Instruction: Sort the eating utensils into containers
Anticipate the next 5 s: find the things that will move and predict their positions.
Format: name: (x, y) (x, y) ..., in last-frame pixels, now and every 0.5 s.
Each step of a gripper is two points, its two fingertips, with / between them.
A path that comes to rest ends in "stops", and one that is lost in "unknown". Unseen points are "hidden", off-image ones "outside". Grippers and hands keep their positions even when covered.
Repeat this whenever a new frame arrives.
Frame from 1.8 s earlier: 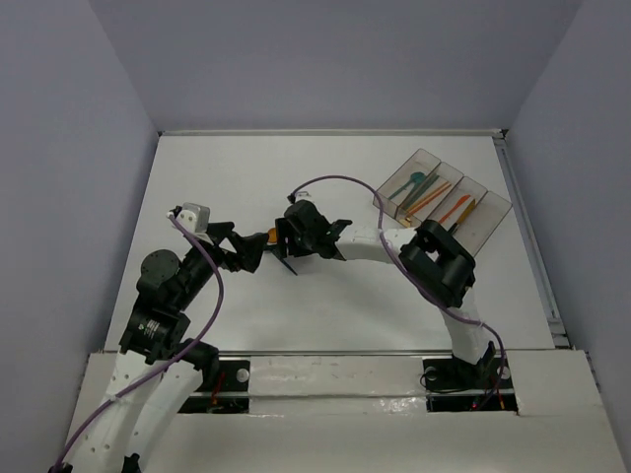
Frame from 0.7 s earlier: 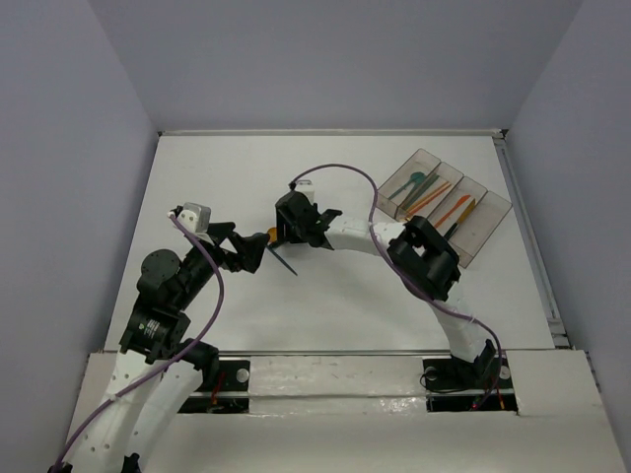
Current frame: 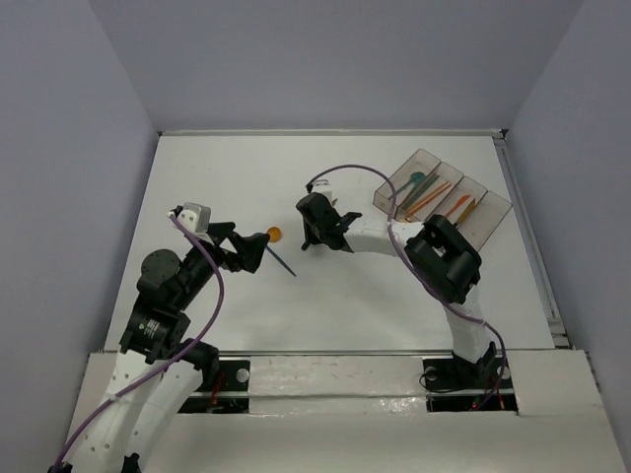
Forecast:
gold knife with dark handle: (319, 224) hidden (346, 231) (452, 182) (443, 202) (440, 210) stops
blue spoon: (274, 254) (274, 254) (274, 254) (274, 254) (274, 254) (274, 254) (274, 254) (274, 254) (272, 256) (278, 239) (395, 220)
left gripper: (234, 224)/(269, 235) (234, 224)/(269, 235) (234, 224)/(269, 235) (233, 224)/(268, 236) (234, 224)/(270, 236) (233, 223)/(268, 235) (213, 222)/(251, 229) (201, 222)/(241, 226) (202, 222)/(242, 226) (205, 222)/(245, 228) (218, 225)/(256, 236)
right gripper: (314, 235)/(312, 229) (325, 240)/(321, 234) (349, 246)/(346, 240) (443, 203)/(447, 201) (438, 214)/(454, 226) (392, 228)/(407, 212) (317, 251)/(313, 216) (278, 264)/(262, 235) (270, 263)/(263, 247) (280, 247)/(278, 239) (391, 230)/(395, 229)

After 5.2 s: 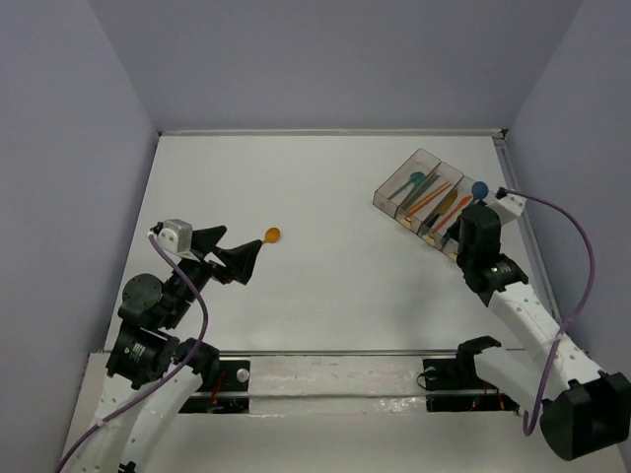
blue spoon: (470, 215) hidden (476, 236) stops
orange spoon: (258, 245) (258, 245) (258, 245) (258, 245) hidden hidden (253, 238) hidden (320, 251) (409, 219) (462, 230)
right gripper: (461, 226)/(468, 229) (469, 227)/(481, 236) (460, 219)/(486, 241) (344, 256)/(349, 234) (272, 270)/(264, 233) (248, 259)/(237, 230) (248, 249)/(242, 239) (257, 249)/(254, 242) (304, 257)/(307, 253) (403, 233)/(409, 231) (455, 232)/(462, 235)

